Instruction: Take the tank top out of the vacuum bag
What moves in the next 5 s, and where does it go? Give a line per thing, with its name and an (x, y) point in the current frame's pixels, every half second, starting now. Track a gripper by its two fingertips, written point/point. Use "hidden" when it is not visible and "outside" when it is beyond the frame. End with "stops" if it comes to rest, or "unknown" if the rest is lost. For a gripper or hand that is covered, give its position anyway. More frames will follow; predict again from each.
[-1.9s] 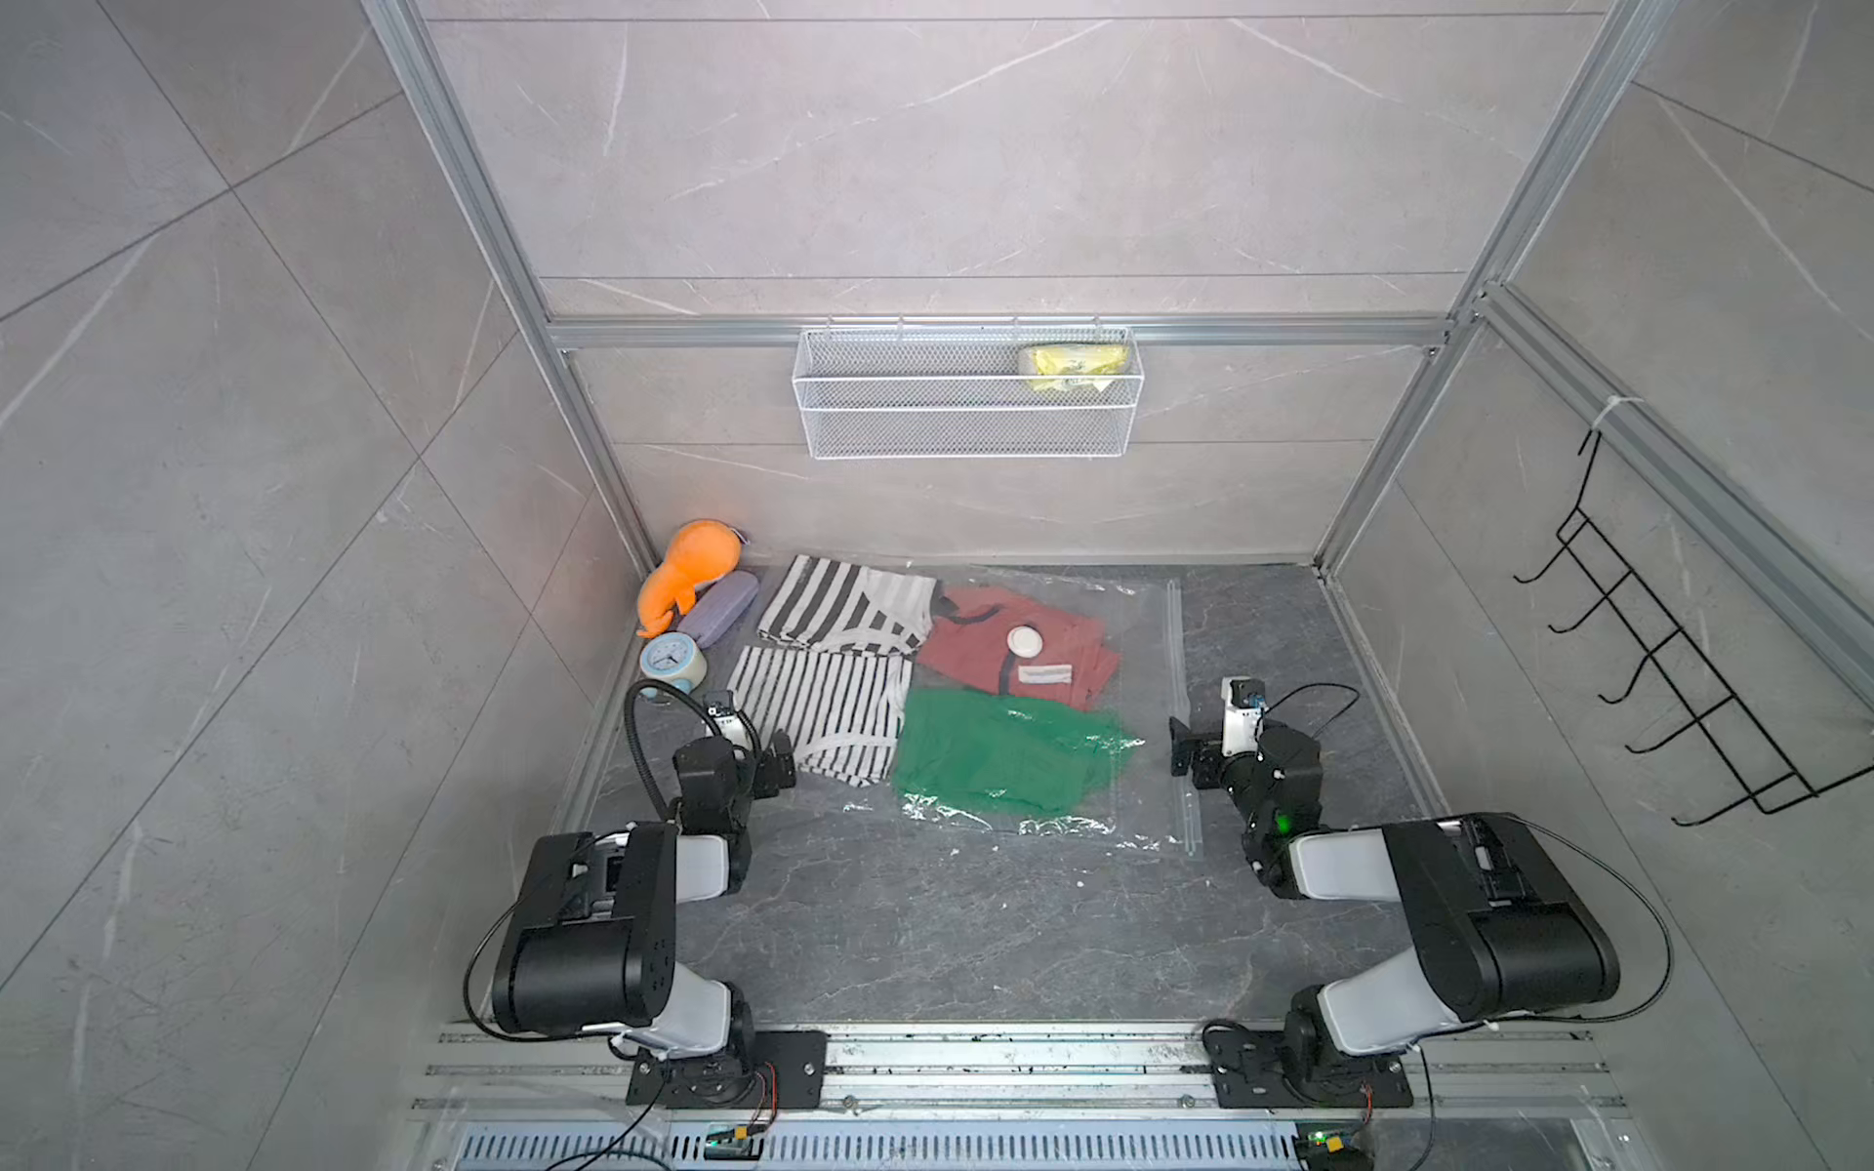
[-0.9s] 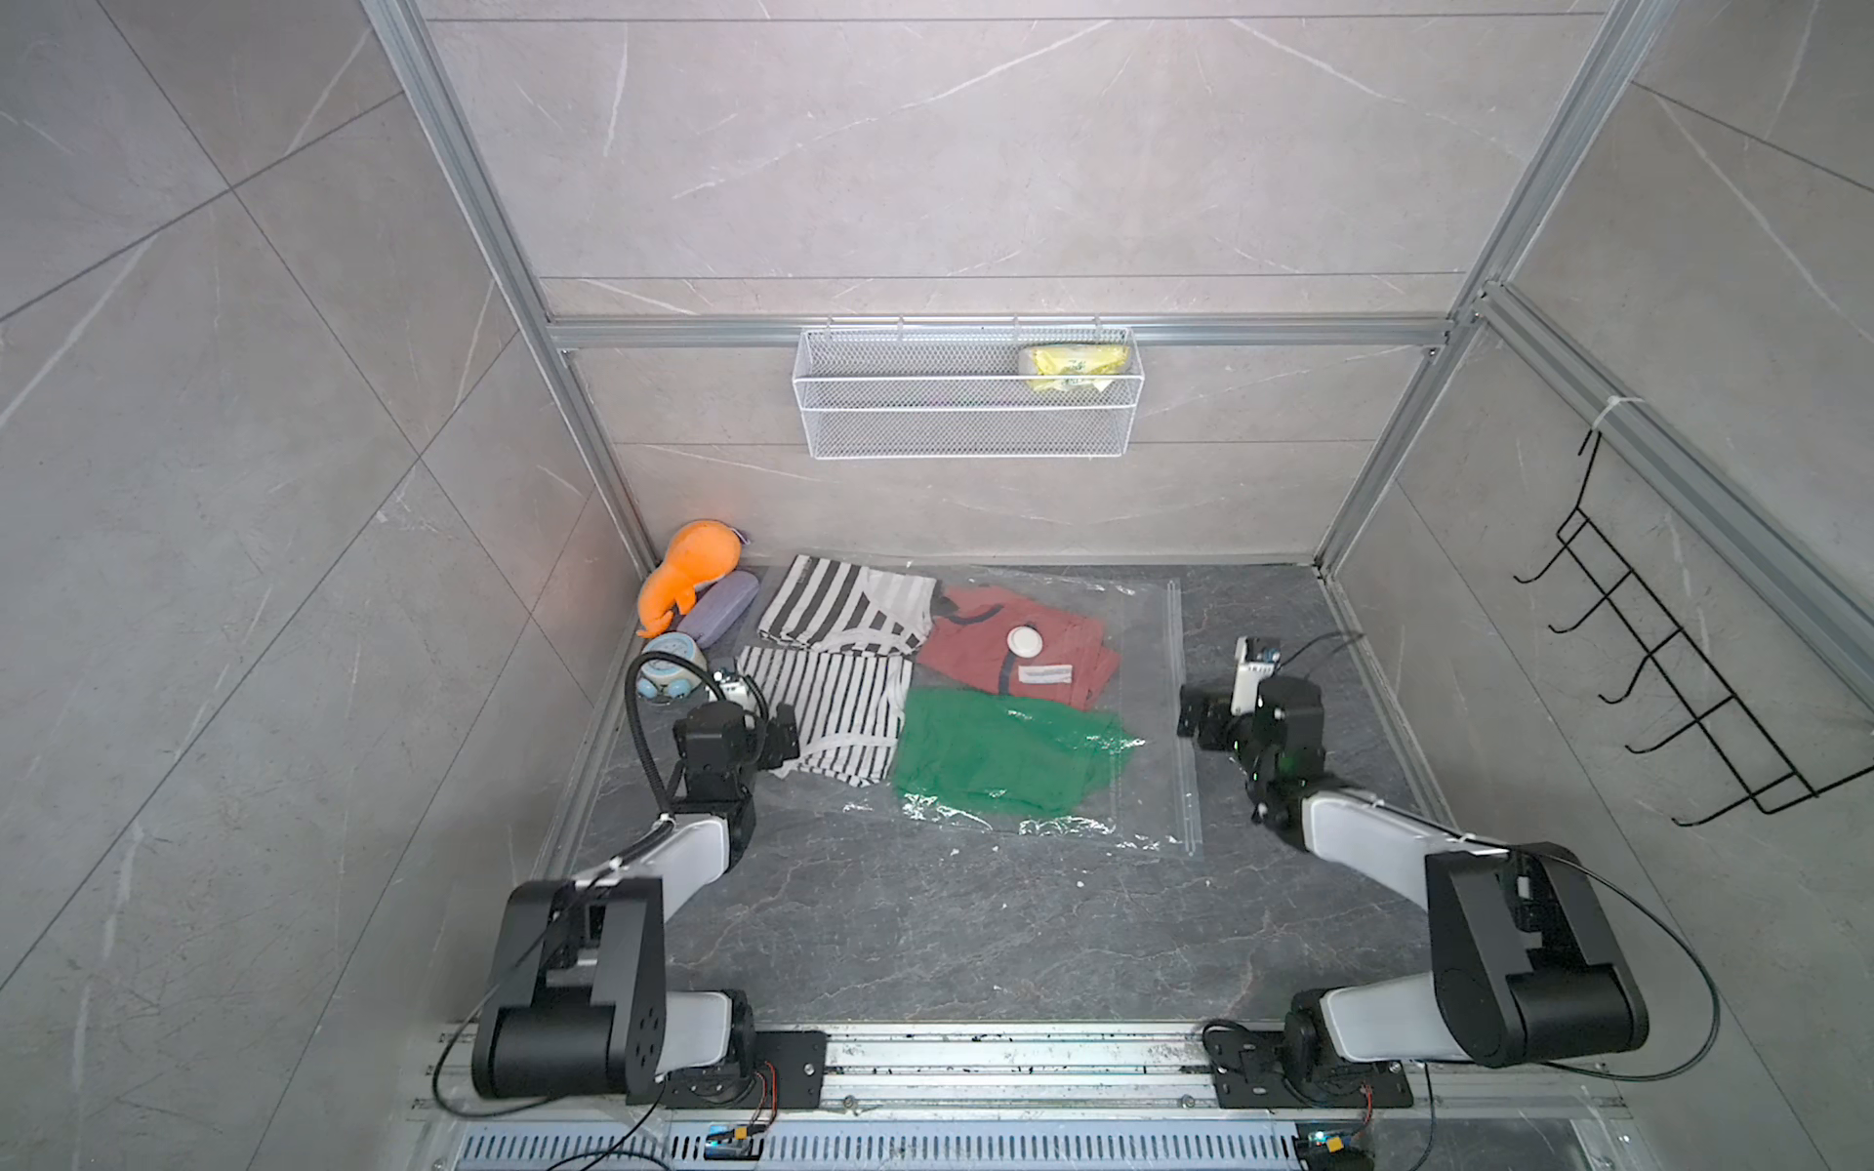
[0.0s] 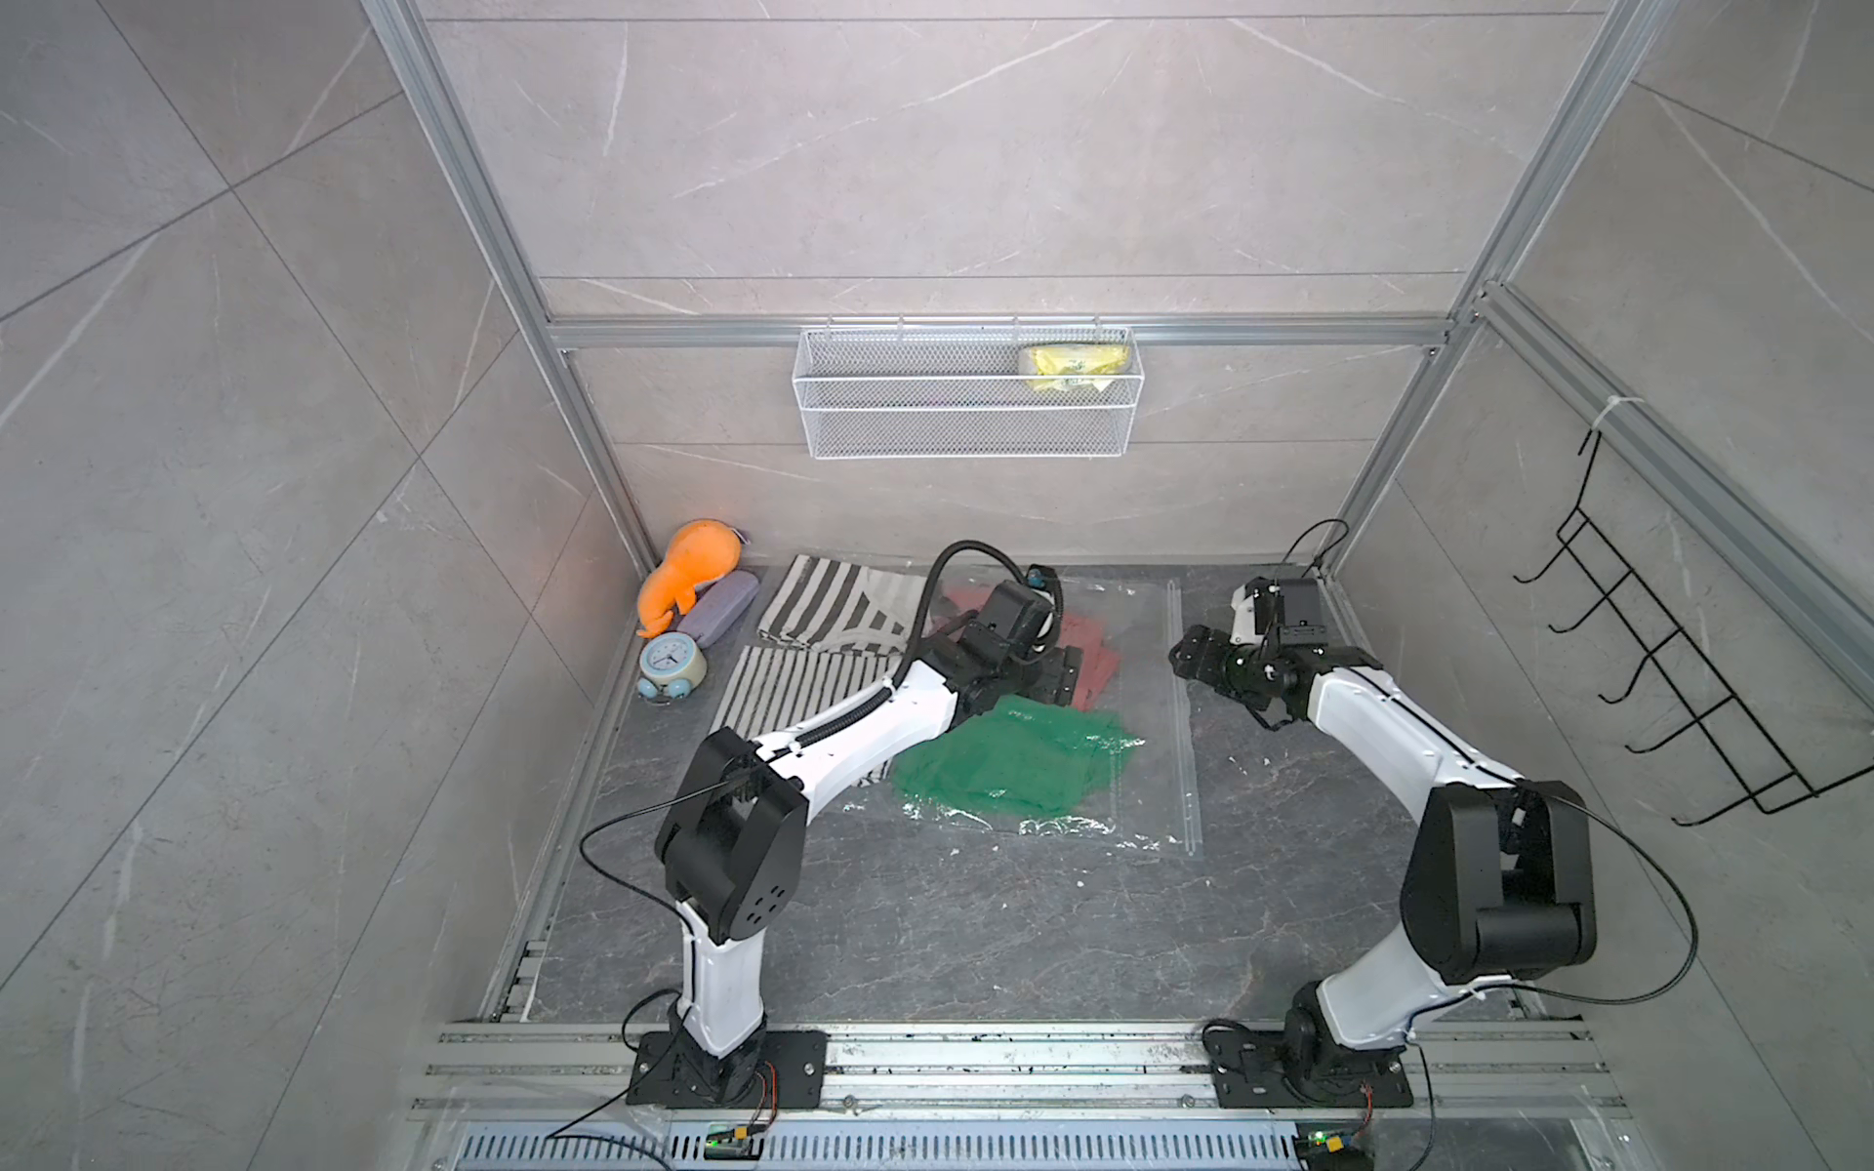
robot's left gripper: (1022, 655)/(1078, 672) (1060, 677)/(1115, 699) (1049, 686)/(1104, 707) (1064, 695)/(1125, 722) (1126, 718)/(1193, 748) (1119, 722)/(1156, 737) (1109, 715)/(1172, 740) (1132, 707)/(1202, 734) (1143, 712)/(1164, 720) (1147, 724)/(1148, 725) (1141, 719)/(1142, 720)
robot's right gripper: (1170, 655)/(1220, 676) (1164, 694)/(1199, 715) (1160, 700)/(1178, 713) (1156, 697)/(1157, 699) (1145, 677)/(1146, 678) (1146, 673)/(1147, 674) (1149, 670)/(1150, 672) (1150, 667)/(1151, 668) (1152, 663)/(1152, 665) (1174, 641)/(1191, 669) (1159, 684)/(1175, 712)

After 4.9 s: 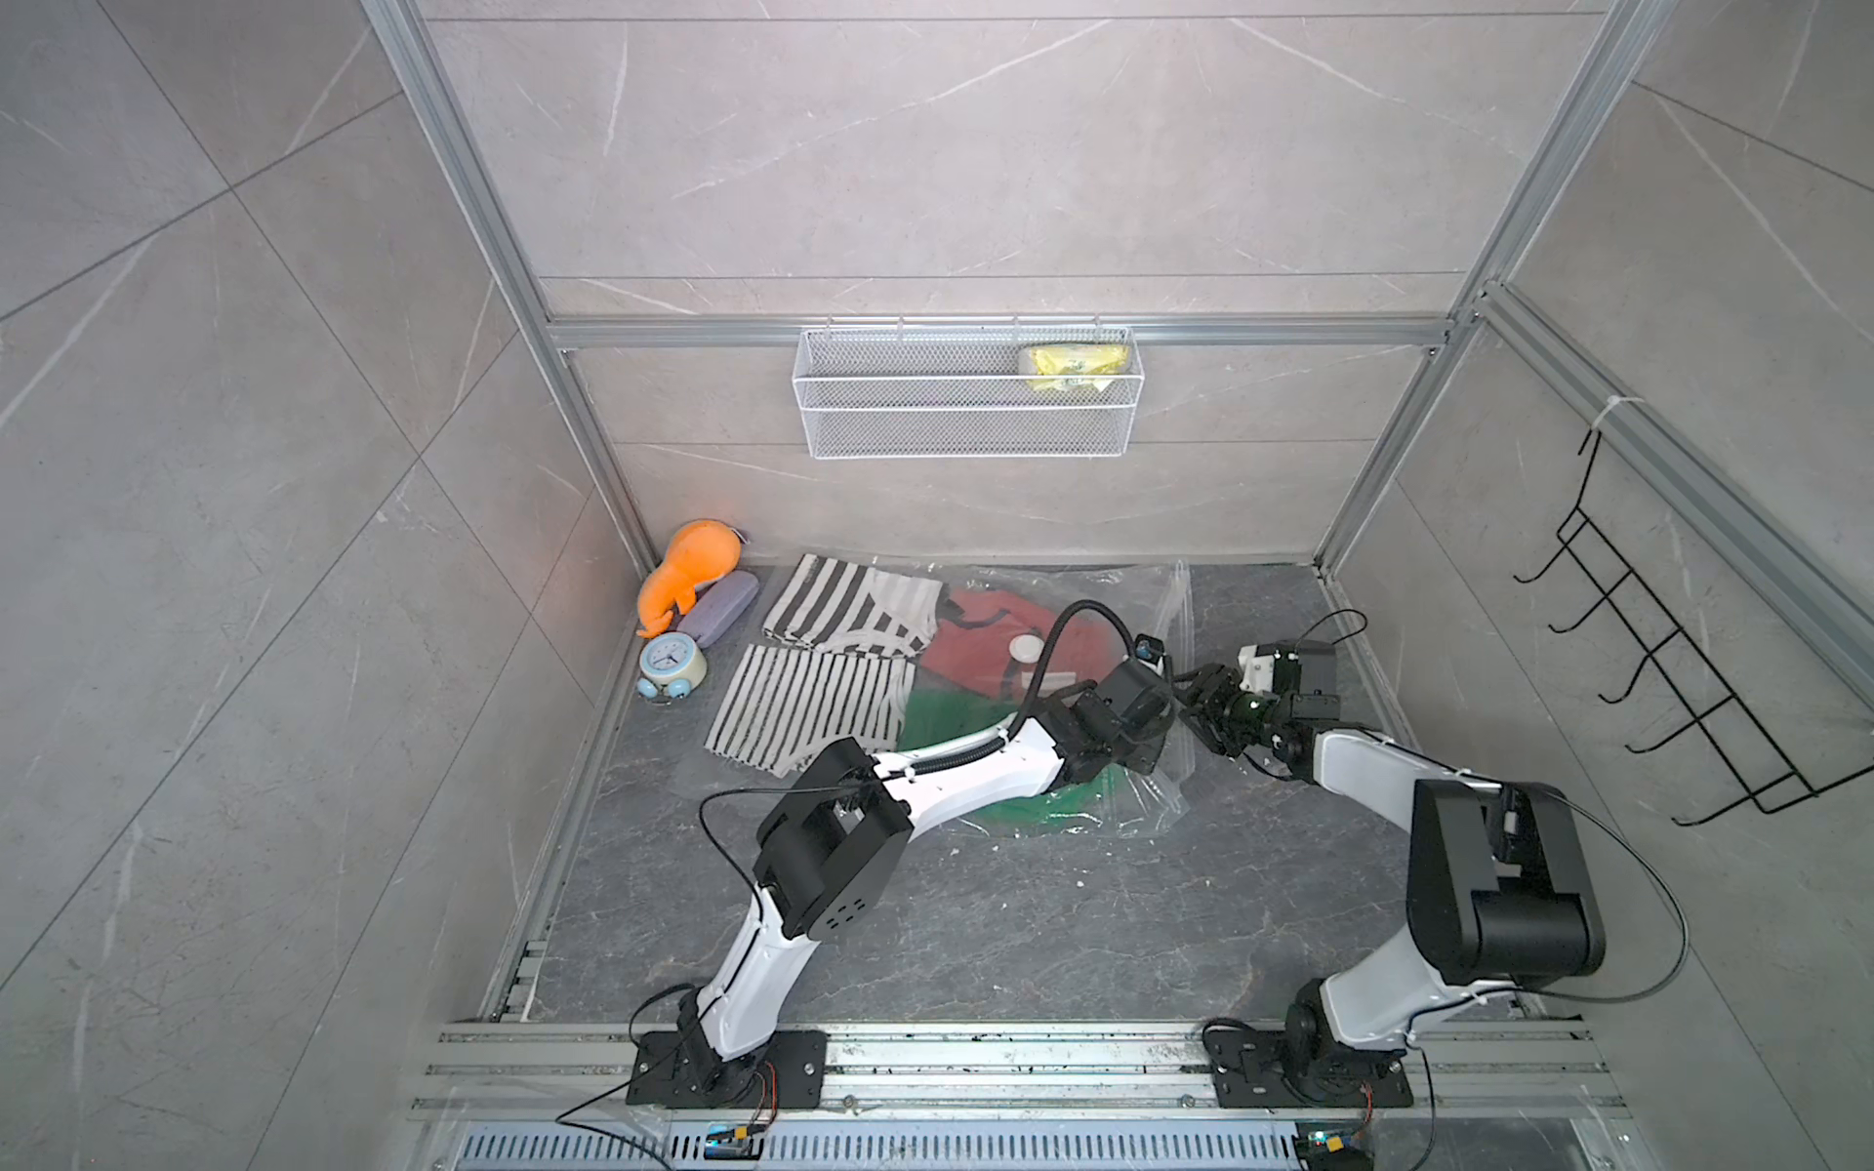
red tank top: (1022, 644) (1018, 644) (1014, 644) (1010, 644) (1010, 645) (1046, 655) (1120, 673) (1203, 702) (1271, 732) (1283, 747) (1300, 764)
robot's right gripper: (1164, 681)/(1180, 711) (1117, 673)/(1133, 698) (1092, 670)/(1109, 694) (1065, 674)/(1070, 680) (1068, 675)/(1069, 678) (1102, 676)/(1103, 679) (1169, 682)/(1171, 685) (1260, 717)/(1262, 720) (1342, 768)/(1344, 772) (1356, 776)/(1368, 810) (1228, 682)/(1264, 701)

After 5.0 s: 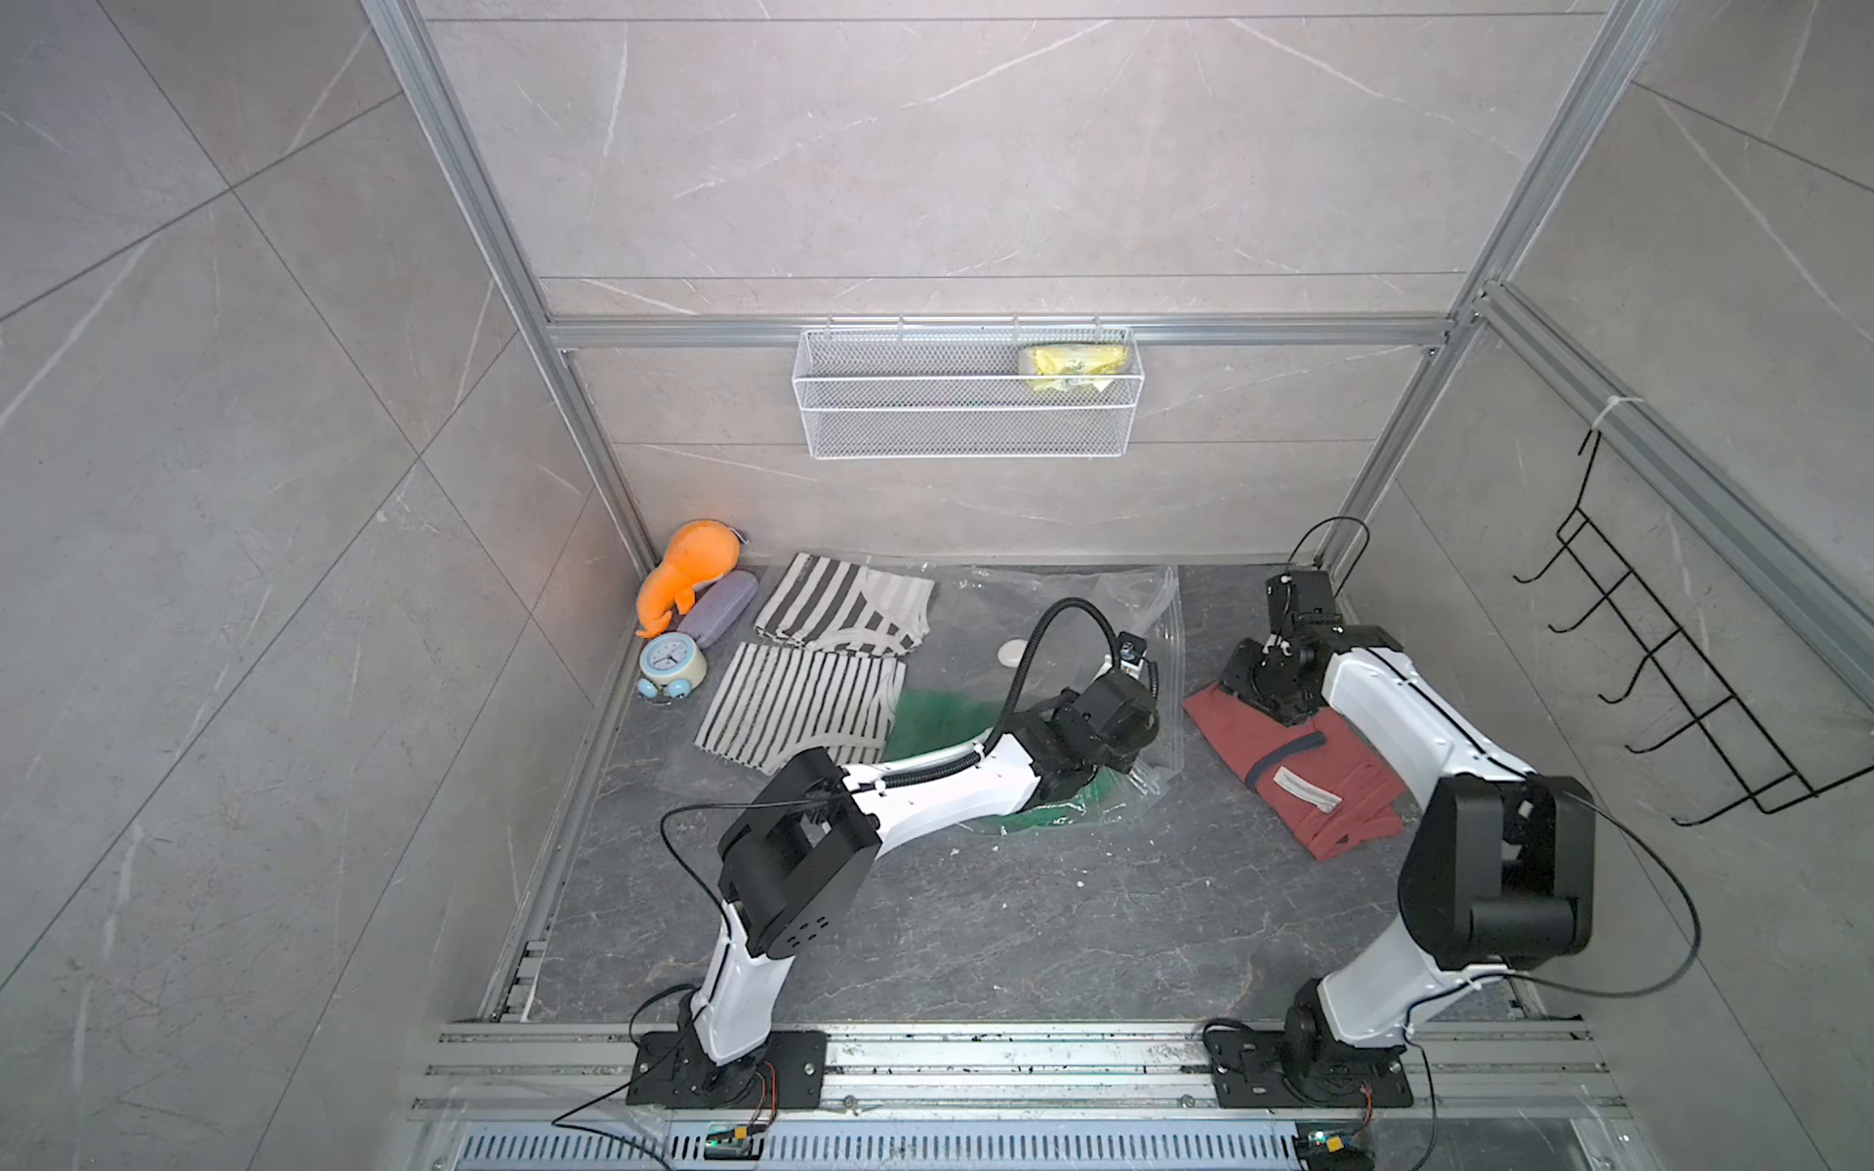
red tank top: (1300, 764) (1294, 751) (1287, 731) (1283, 691) (1280, 690) (1267, 685) (1263, 686) (1269, 689) (1260, 659) (1251, 637) (1248, 636)
robot's right gripper: (1228, 682)/(1264, 701) (1219, 717)/(1252, 732) (1226, 679)/(1254, 694) (1233, 629)/(1260, 644) (1235, 604)/(1263, 619) (1188, 630)/(1213, 641) (1191, 641)/(1221, 653) (1271, 712)/(1298, 735) (1270, 651)/(1293, 667) (1242, 609)/(1273, 621) (1240, 649)/(1278, 664)

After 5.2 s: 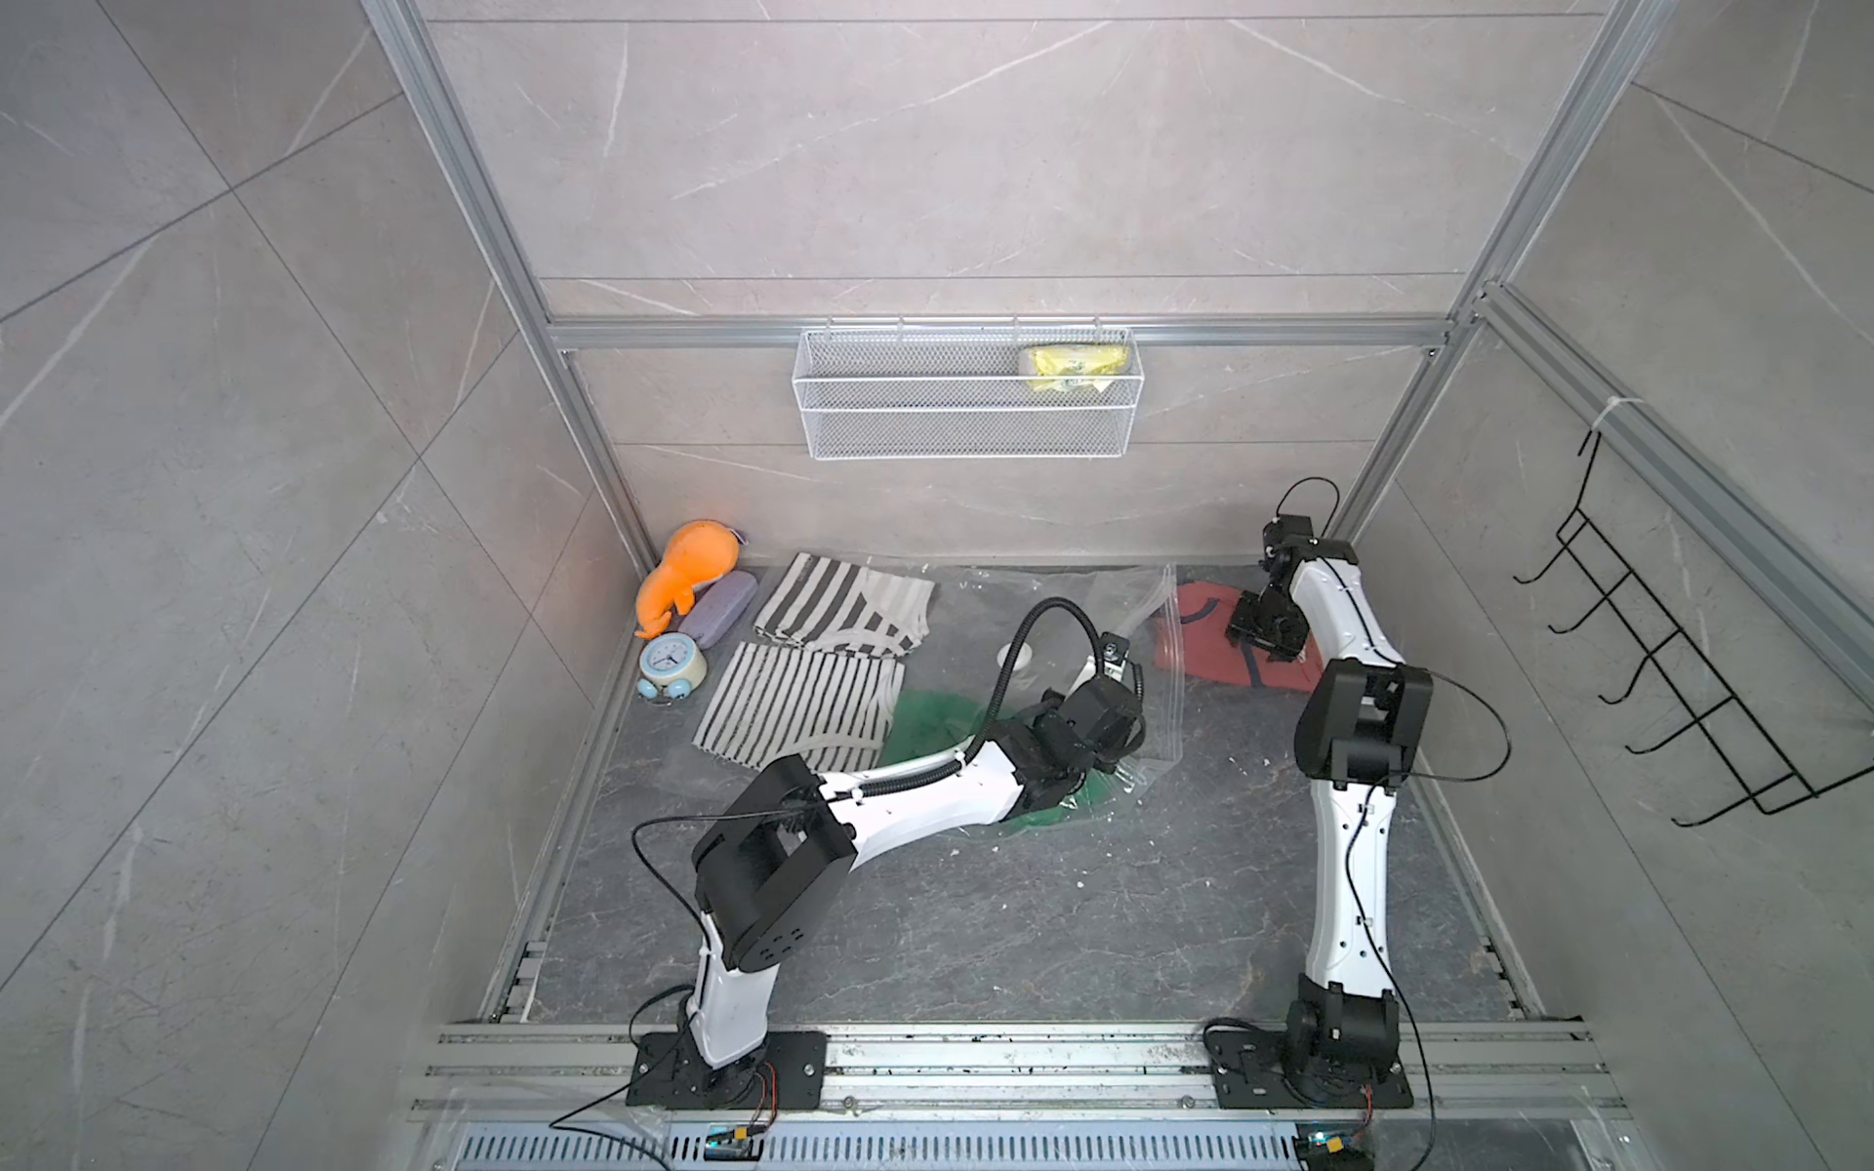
robot's right gripper: (1236, 642)/(1271, 656) (1230, 633)/(1262, 645) (1227, 616)/(1260, 626) (1240, 631)/(1273, 646) (1231, 636)/(1259, 651) (1231, 622)/(1259, 637) (1217, 633)/(1247, 654) (1116, 740)/(1140, 759) (1090, 756)/(1117, 776) (1068, 755)/(1076, 762) (1069, 749)/(1071, 750)

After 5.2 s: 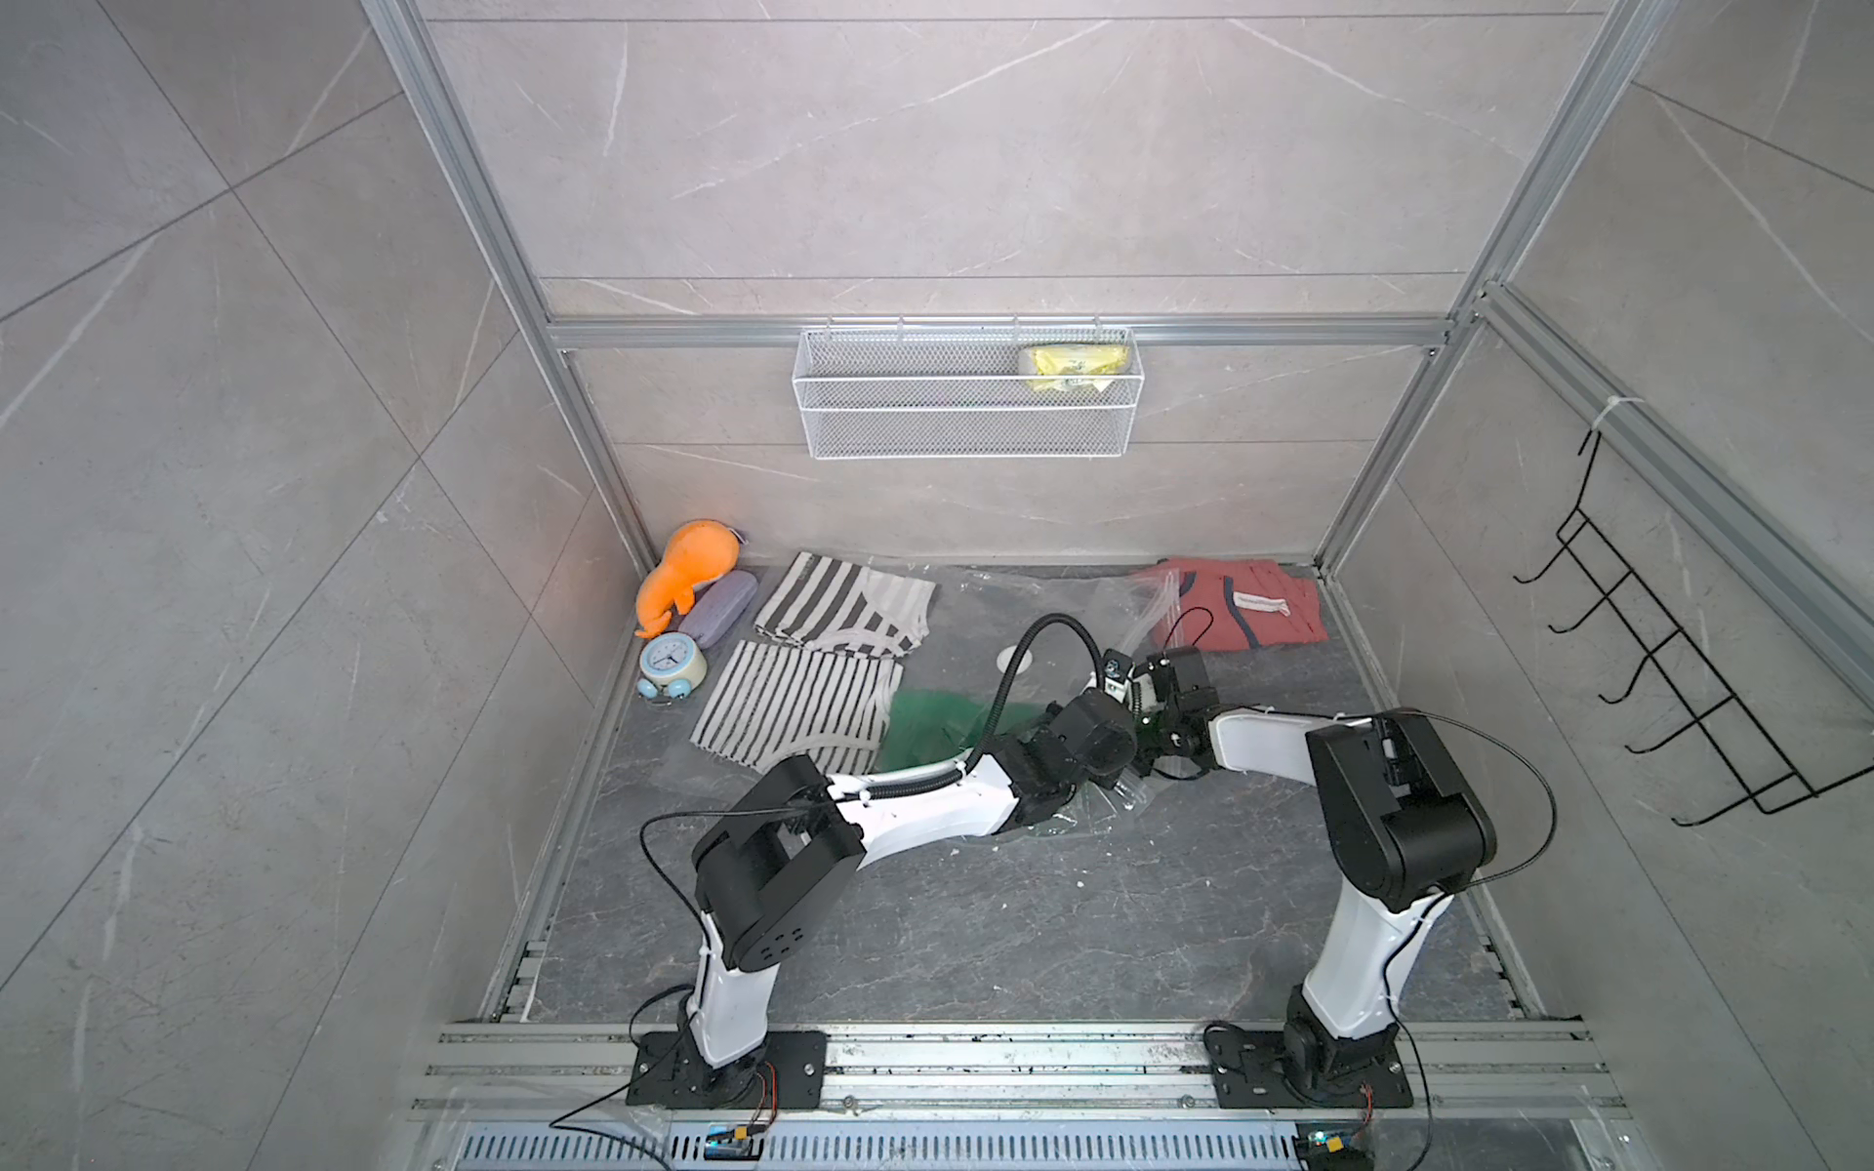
green folded garment: (990, 755) (1043, 742) (1100, 728) (1159, 720) (1221, 714) (1250, 711) (1258, 714) (1254, 714) (1259, 711) (1267, 708) (1274, 708)
robot's left gripper: (1104, 721)/(1105, 722) (1100, 724)/(1101, 725) (1097, 722)/(1098, 722) (1095, 720)/(1096, 721) (1090, 718)/(1091, 719) (1088, 717)/(1089, 717) (1087, 717)/(1088, 717) (1086, 714)/(1087, 714) (1077, 705)/(1079, 705) (1060, 665)/(1061, 665) (1043, 647)/(1044, 648)
robot's right gripper: (1074, 740)/(1076, 742) (1133, 723)/(1135, 725) (1189, 708)/(1192, 709) (1242, 701)/(1245, 702) (1318, 685)/(1322, 686) (1340, 666)/(1353, 671) (1271, 673)/(1299, 691) (1202, 707)/(1222, 724) (1221, 699)/(1238, 718) stops

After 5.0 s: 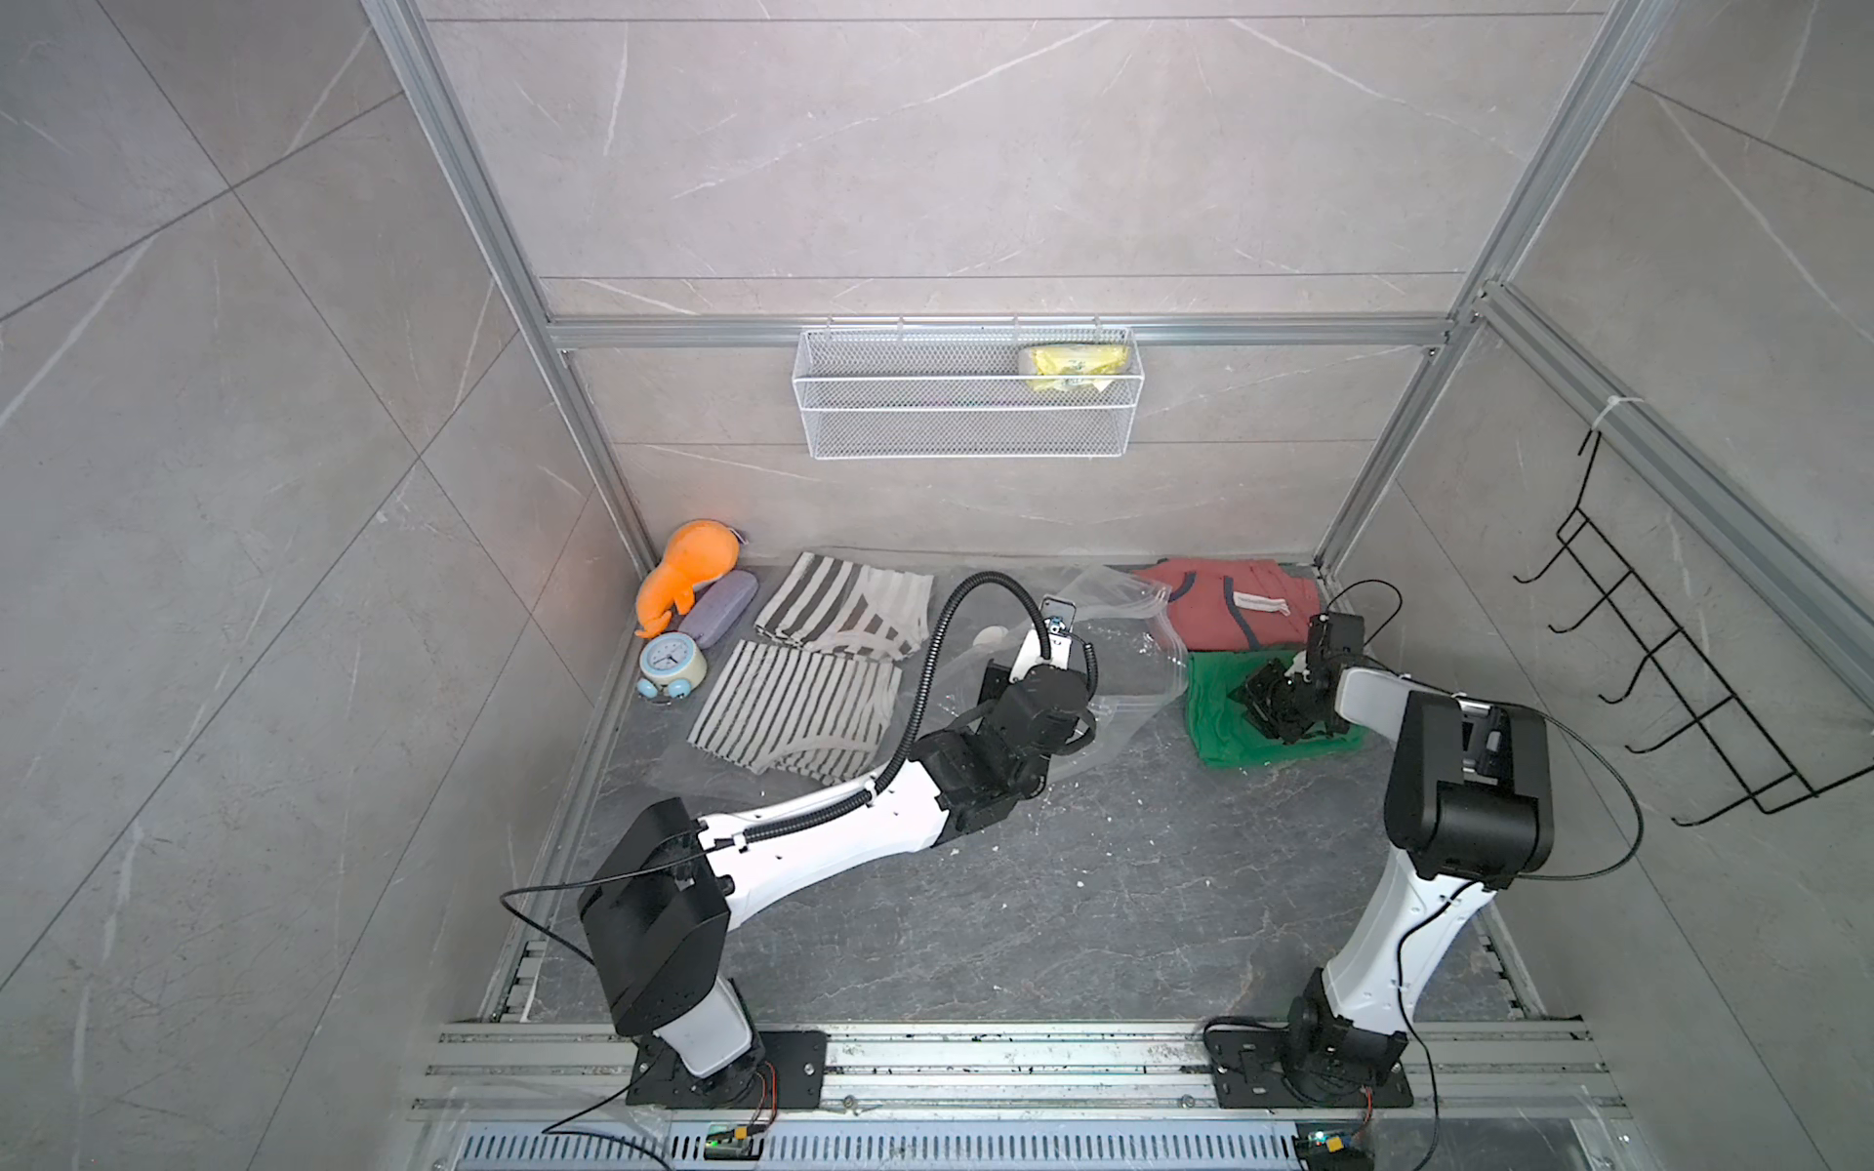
robot's left gripper: (1043, 647)/(1044, 648) (1035, 644)/(1036, 644) (1042, 664)/(1043, 664) (1046, 670)/(1047, 670) (1074, 690)/(1075, 691) (1089, 701)/(1090, 702) (1088, 705)/(1089, 706) (1089, 702)/(1090, 702) (1112, 707)/(1113, 708) stops
robot's right gripper: (1231, 696)/(1245, 715) (1220, 698)/(1235, 718) (1208, 696)/(1223, 717) (1205, 693)/(1222, 715) (1227, 645)/(1246, 664) (1106, 687)/(1114, 694) (1047, 730)/(1053, 734) (1055, 735)/(1063, 738) (1015, 711)/(1023, 715) (1002, 717)/(1012, 720) (962, 690)/(972, 696)

